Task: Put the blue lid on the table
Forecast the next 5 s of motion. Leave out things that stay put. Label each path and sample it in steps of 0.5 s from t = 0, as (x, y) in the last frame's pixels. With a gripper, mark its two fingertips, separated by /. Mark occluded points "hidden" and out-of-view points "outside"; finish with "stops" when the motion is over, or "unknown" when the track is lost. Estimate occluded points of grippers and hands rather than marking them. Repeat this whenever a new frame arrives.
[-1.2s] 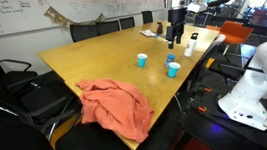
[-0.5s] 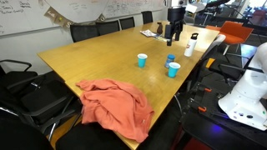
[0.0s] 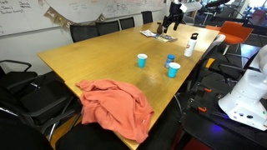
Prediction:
gripper: (174, 30)/(165, 32) (180, 34)/(170, 36) (183, 41)/(174, 42) (182, 40)/(172, 41) (180, 46)/(170, 47) (178, 50)/(169, 50) (177, 52)/(168, 53) (177, 55)/(168, 55) (176, 56)/(168, 56) stops

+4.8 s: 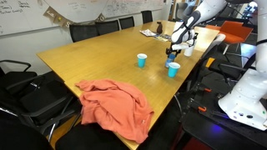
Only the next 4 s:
blue jar lid: (172, 56) (171, 56) (168, 51) (161, 51) (153, 62) (150, 71) (150, 76) (149, 78) (149, 79)
gripper: (175, 57)/(168, 57) (175, 56)/(168, 57) (171, 51)/(165, 51) (164, 51)/(158, 53) (154, 61)/(149, 65) (151, 70)/(149, 75) (150, 72)/(149, 79) (149, 64)/(146, 70) (157, 52)/(150, 56)

